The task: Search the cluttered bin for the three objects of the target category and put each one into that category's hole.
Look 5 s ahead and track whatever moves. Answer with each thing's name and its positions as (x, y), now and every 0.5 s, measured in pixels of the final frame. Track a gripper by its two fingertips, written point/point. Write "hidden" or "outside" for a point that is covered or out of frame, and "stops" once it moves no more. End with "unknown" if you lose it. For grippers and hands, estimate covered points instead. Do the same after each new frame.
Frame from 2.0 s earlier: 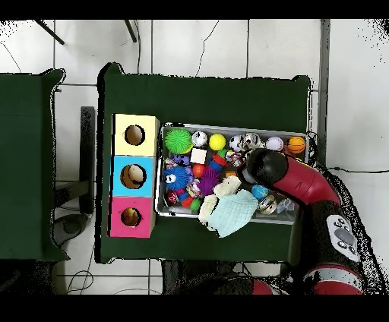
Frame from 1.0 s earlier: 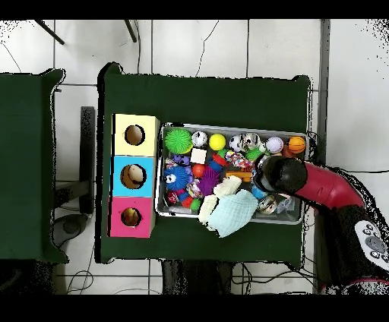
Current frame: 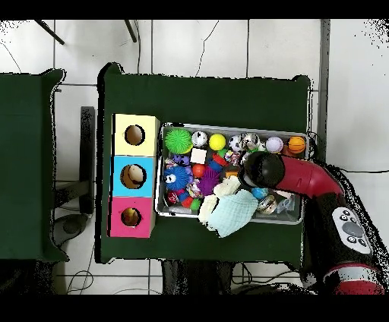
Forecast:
gripper: (247, 160)/(257, 165) (246, 158)/(256, 164) (241, 152)/(251, 157) (234, 148)/(244, 153) (231, 148)/(242, 152) (234, 147)/(245, 152) (241, 147)/(252, 152) (246, 150)/(256, 155) (247, 150)/(257, 155) (253, 149)/(263, 153) (256, 149)/(266, 154)

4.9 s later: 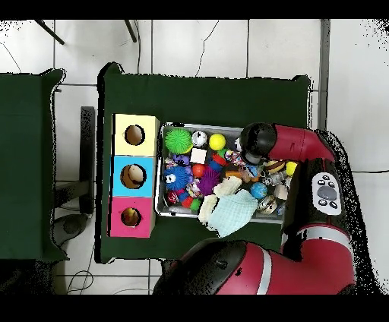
gripper: (256, 149)/(266, 154) (256, 149)/(266, 154) (252, 153)/(263, 158) (246, 163)/(256, 168) (242, 168)/(252, 172) (241, 167)/(251, 172) (241, 167)/(251, 172) (244, 160)/(254, 165) (253, 149)/(264, 152) (252, 151)/(263, 153) (237, 149)/(248, 152)

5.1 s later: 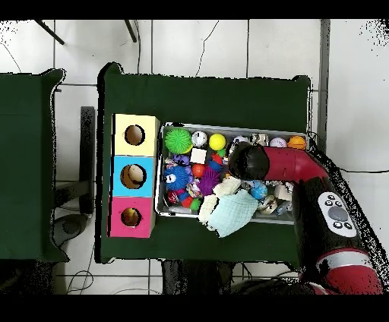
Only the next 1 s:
gripper: (237, 149)/(248, 151) (245, 144)/(256, 146) (243, 150)/(254, 147)

